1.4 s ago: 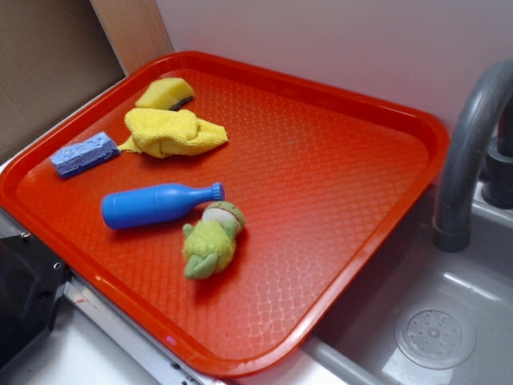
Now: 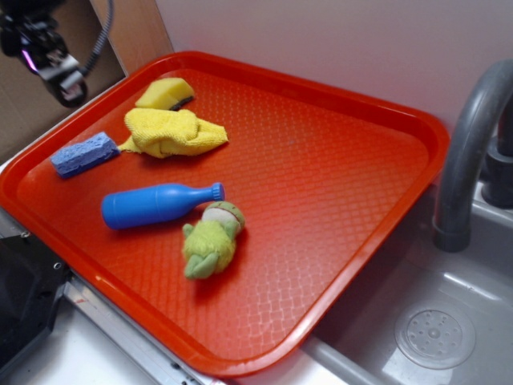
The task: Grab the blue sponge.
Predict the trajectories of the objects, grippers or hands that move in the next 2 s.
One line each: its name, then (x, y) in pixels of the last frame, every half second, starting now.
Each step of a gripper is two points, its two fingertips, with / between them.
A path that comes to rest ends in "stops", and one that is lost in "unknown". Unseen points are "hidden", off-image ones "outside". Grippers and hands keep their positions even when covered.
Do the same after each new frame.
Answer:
blue sponge: (84, 155) (84, 154) (84, 153) (86, 150) (96, 106)
yellow cloth: (172, 133) (172, 133) (172, 133) (173, 133) (181, 120)
robot's right gripper: (47, 65)/(75, 89) (69, 109)/(97, 134) (71, 141)/(96, 165) (79, 146)/(97, 166) (89, 101)/(110, 119)

